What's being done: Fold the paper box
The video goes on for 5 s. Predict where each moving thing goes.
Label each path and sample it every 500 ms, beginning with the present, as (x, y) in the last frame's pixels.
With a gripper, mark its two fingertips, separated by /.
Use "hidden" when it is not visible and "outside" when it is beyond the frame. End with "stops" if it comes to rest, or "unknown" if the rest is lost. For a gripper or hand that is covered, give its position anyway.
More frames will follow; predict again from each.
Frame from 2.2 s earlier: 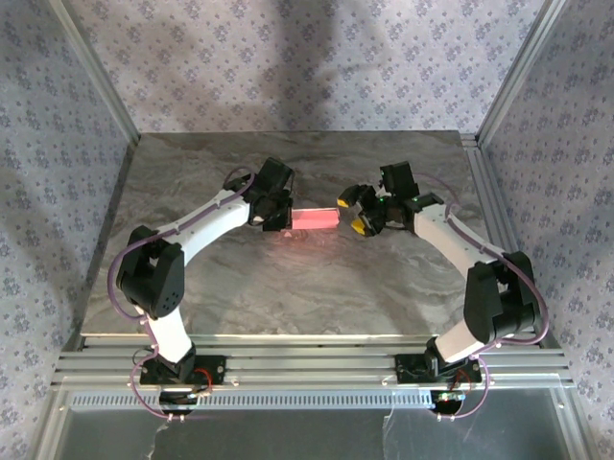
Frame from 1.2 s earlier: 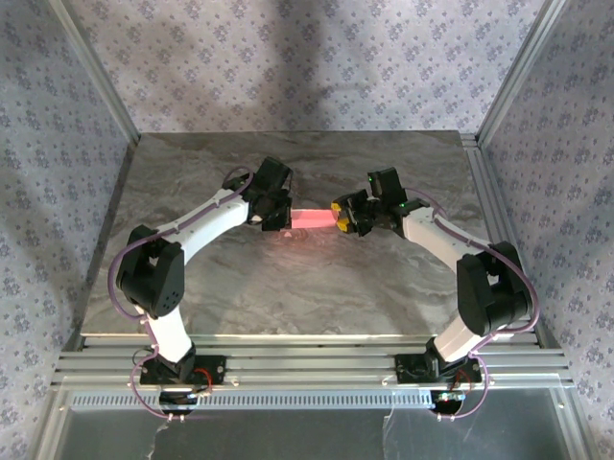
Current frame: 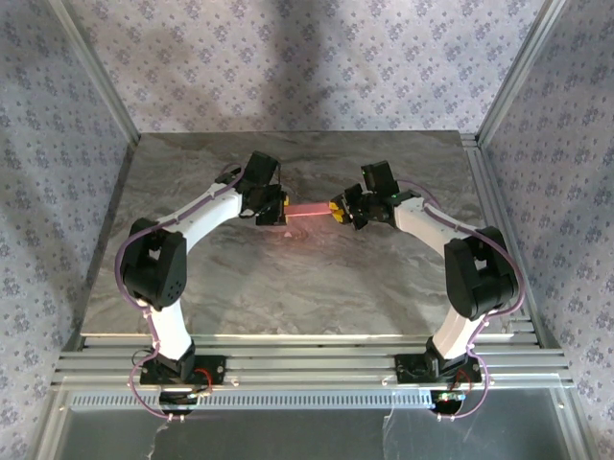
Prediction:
pink paper box: (303, 211) (304, 209) (303, 215) (303, 226) (302, 228) (303, 227) (303, 225) (302, 224) (302, 225) (303, 226) (306, 228)
robot's left gripper: (285, 219)/(286, 208) (286, 218)/(286, 207) (285, 224)/(286, 213) (286, 257)/(291, 237) (265, 237)/(272, 219) (260, 242)/(273, 232) (264, 245)/(276, 237) (259, 245)/(272, 235) (268, 192)/(283, 186) (291, 188)/(306, 191) (292, 203)/(307, 207)
robot's right gripper: (332, 207)/(335, 213) (333, 210)/(334, 211) (332, 205)/(339, 220) (341, 220)/(350, 235) (342, 231)/(350, 243) (331, 242)/(342, 250) (329, 248)/(336, 252) (331, 247)/(336, 249) (336, 244)/(341, 245) (339, 242)/(344, 242) (343, 242)/(350, 242)

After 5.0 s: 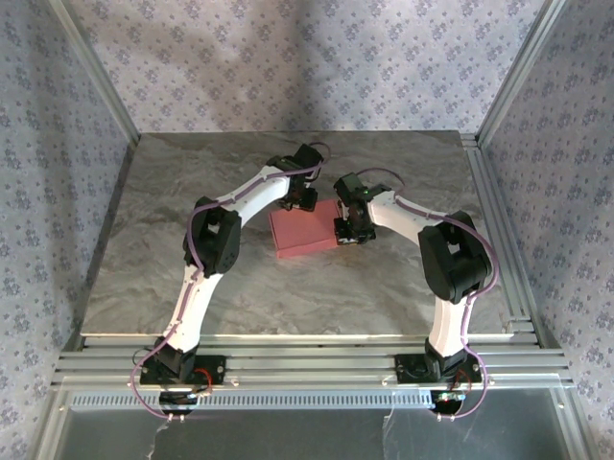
pink paper box: (306, 228) (307, 229) (307, 230) (307, 230) (307, 231) (307, 233) (312, 238) (316, 240) stops
robot's left gripper: (292, 203)/(307, 206) (293, 205)/(307, 209) (293, 205)/(307, 209) (292, 206)/(306, 210) (293, 208)/(307, 211) (295, 210)/(308, 213) (304, 216)/(317, 220) (287, 199)/(306, 201) (277, 262)/(294, 258) (286, 264)/(301, 260) (286, 265)/(300, 261)
robot's right gripper: (343, 242)/(350, 242) (347, 245)/(353, 244) (349, 245)/(352, 245) (349, 245)/(352, 245) (349, 247)/(351, 246) (349, 248)/(350, 248) (355, 259)/(356, 259) (355, 257)/(363, 256) (358, 248)/(371, 250) (351, 249)/(364, 251) (351, 250)/(360, 252)

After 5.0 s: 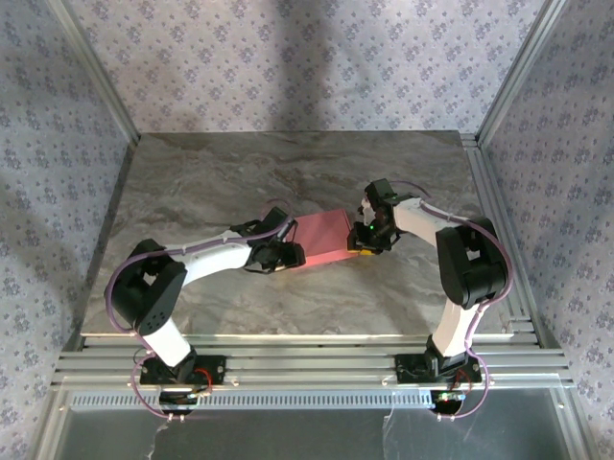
robot's left gripper: (286, 264)/(300, 261) (285, 266)/(295, 264) (272, 248)/(290, 242) (271, 237)/(283, 233) (280, 237)/(288, 235) (281, 236)/(285, 235) (276, 236)/(282, 234) (278, 236)/(284, 234) (279, 236)/(285, 233) (282, 240)/(286, 238) (284, 241)/(284, 241)

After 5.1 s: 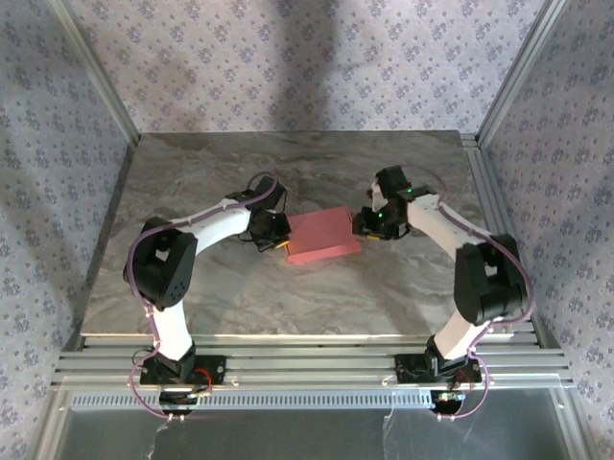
pink paper box: (321, 236) (331, 231) (336, 233) (338, 234) (339, 237) (341, 241) (343, 245) (337, 253) (327, 263) (321, 267) (319, 265)
robot's left gripper: (284, 243)/(284, 243) (293, 246)/(293, 246) (300, 249)/(300, 249) (302, 251)/(302, 251) (294, 228)/(304, 215) (336, 238)/(350, 251) (339, 246)/(348, 263) (335, 253)/(339, 261) (313, 261)/(315, 269) (305, 265)/(307, 272) (305, 264)/(307, 271)
robot's right gripper: (356, 233)/(368, 235) (371, 215)/(385, 226) (360, 222)/(373, 247) (350, 224)/(360, 239) (360, 226)/(365, 233) (368, 229)/(372, 236) (368, 231)/(372, 239) (367, 224)/(379, 245) (384, 222)/(393, 225) (356, 248)/(364, 244) (356, 241)/(362, 238)

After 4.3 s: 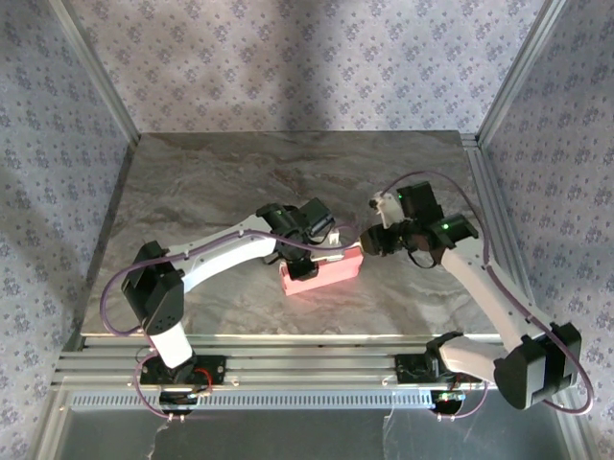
robot's left gripper: (307, 266)/(309, 273) (305, 265)/(307, 272) (305, 263)/(307, 270) (303, 260)/(306, 269) (303, 257)/(307, 266) (303, 256)/(307, 266) (302, 254)/(306, 264) (300, 248)/(307, 261) (282, 227)/(295, 237) (259, 255)/(271, 261) (268, 252)/(278, 257)
robot's right gripper: (363, 242)/(371, 238) (357, 247)/(363, 243) (357, 239)/(359, 238) stops

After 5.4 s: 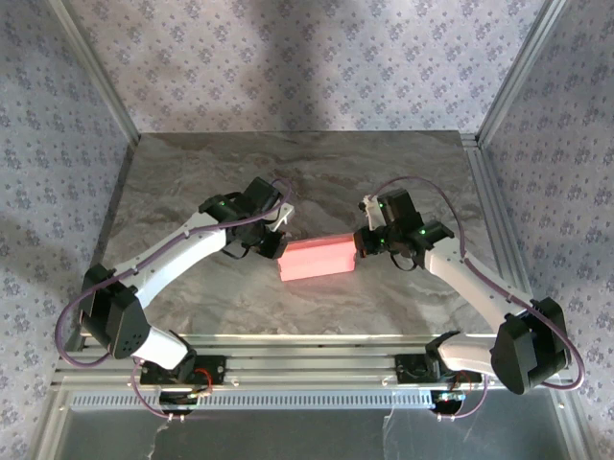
robot's left gripper: (276, 248)/(281, 250) (277, 247)/(277, 247) (278, 244)/(279, 244) (279, 241)/(279, 241) (280, 238)/(280, 238) (279, 240)/(279, 240) (279, 242)/(279, 242) (278, 245)/(278, 245) (275, 248)/(279, 248) (263, 248)/(277, 241) (271, 252)/(279, 235)

